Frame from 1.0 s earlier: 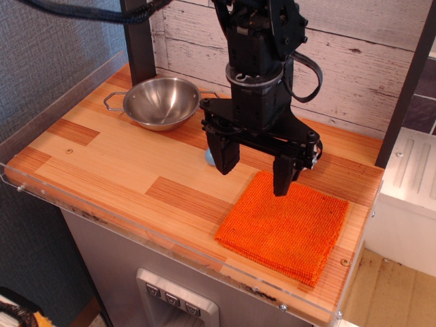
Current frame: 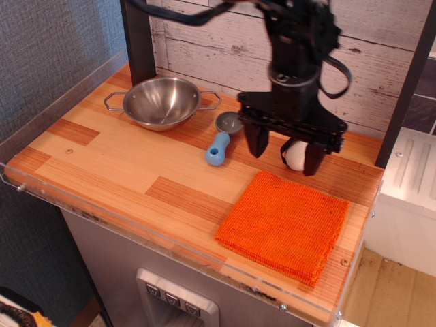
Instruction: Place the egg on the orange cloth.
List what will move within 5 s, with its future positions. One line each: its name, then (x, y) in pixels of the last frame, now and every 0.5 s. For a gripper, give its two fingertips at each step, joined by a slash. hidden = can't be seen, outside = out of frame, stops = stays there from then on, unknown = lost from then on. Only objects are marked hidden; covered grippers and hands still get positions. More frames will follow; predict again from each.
white plush egg with black band: (301, 151) (301, 151) (301, 151) (296, 149) (300, 132) (294, 156) (283, 187) (276, 207) (268, 219) stops
black robot gripper: (257, 157)/(309, 175) (273, 146)/(325, 162) (277, 142)/(326, 153) (275, 155)/(316, 161) (281, 138)/(320, 144) (273, 163)/(316, 172) (262, 191)/(305, 204) (253, 207)/(301, 221) (240, 216)/(294, 236) (238, 173)/(294, 194) (188, 130)/(245, 140)

